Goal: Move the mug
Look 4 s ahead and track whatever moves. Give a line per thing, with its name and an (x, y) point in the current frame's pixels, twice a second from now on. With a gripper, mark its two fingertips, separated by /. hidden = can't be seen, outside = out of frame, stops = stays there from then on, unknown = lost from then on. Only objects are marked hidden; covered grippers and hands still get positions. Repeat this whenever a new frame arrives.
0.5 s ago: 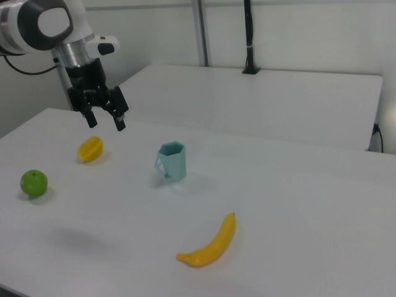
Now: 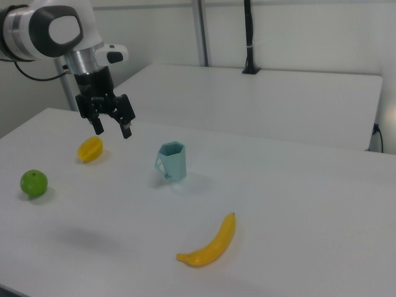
light blue hexagonal mug: (171, 161) (171, 161) (171, 161) (171, 160) (171, 158) (165, 161) (143, 179) (128, 193) (126, 195)
gripper: (128, 137)/(102, 134) (147, 148)/(125, 143) (163, 167)/(144, 159) (168, 175)/(154, 169) (165, 174)/(160, 172) (158, 170)/(153, 168) (124, 195)/(119, 193) (120, 206)/(108, 203) (123, 176)/(102, 172)

